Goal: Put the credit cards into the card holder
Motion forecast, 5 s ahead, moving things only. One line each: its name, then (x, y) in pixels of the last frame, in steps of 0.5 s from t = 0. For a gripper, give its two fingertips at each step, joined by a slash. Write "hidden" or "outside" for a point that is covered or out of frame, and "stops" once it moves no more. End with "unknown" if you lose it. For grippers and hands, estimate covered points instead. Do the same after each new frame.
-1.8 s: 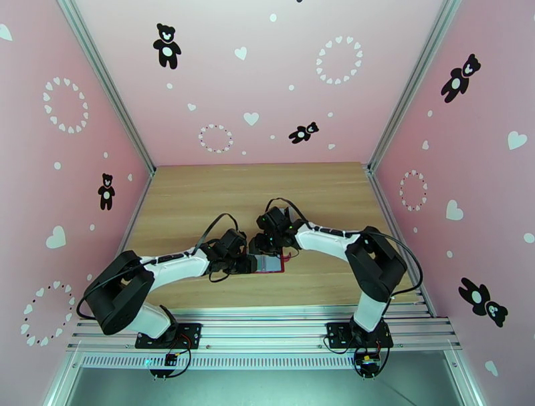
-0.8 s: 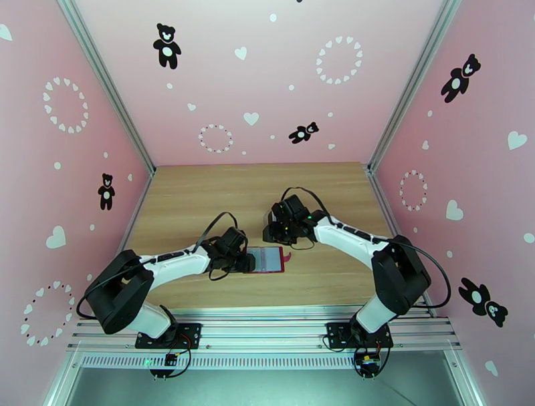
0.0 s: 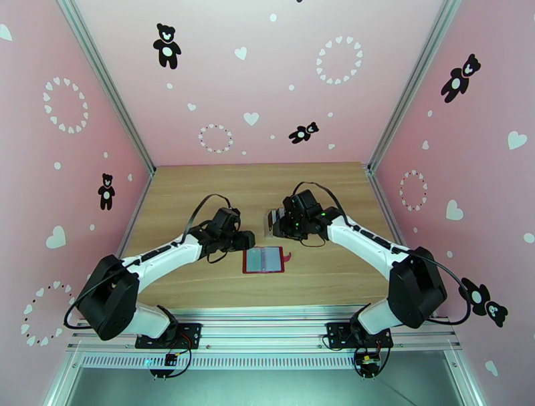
left gripper: (253, 245)/(253, 238) (259, 236)/(259, 230) (265, 228)/(265, 222) (268, 224)/(268, 218) stops
right gripper: (274, 235)/(274, 227) (281, 231)/(281, 222) (289, 227)/(289, 217) (291, 223)/(291, 212) (289, 219)/(288, 209) stops

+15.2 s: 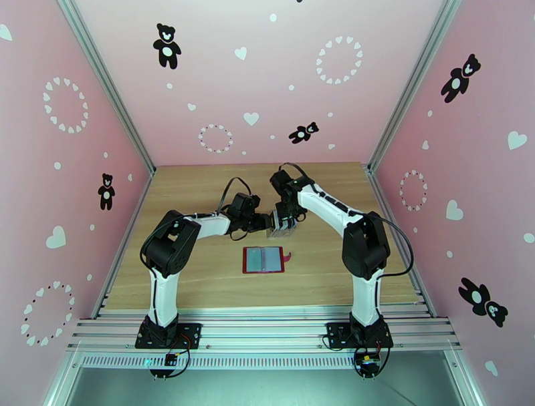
black credit card: (283, 221) (281, 221) (281, 222) (282, 224) (285, 213) (286, 229) (286, 248) (283, 248) (283, 246) (283, 240) (281, 239)
left gripper: (271, 225)/(271, 219) (271, 225)/(271, 219) (271, 225)/(271, 220) (271, 226)/(271, 220) (271, 226)/(271, 221) (265, 232)/(265, 226) (259, 240)/(259, 233) (250, 253)/(250, 246) (247, 260)/(247, 253) stops
right gripper: (283, 219)/(278, 216) (279, 220)/(276, 216) (281, 221)/(277, 218) (282, 224)/(278, 220) (285, 215)/(283, 211) (288, 230)/(286, 226) (289, 248)/(289, 243) (286, 248)/(286, 243) (285, 246)/(285, 241) (285, 239)/(285, 234) (284, 239)/(284, 234)

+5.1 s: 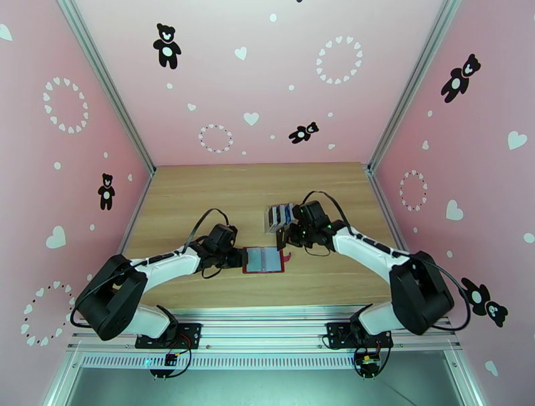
black credit card: (281, 239) (272, 246) (269, 251) (269, 254) (268, 255) stops
right gripper: (283, 239)/(283, 234) (275, 246)/(275, 242) (273, 252)/(273, 248) (273, 254)/(273, 250) (272, 256)/(272, 252) stops

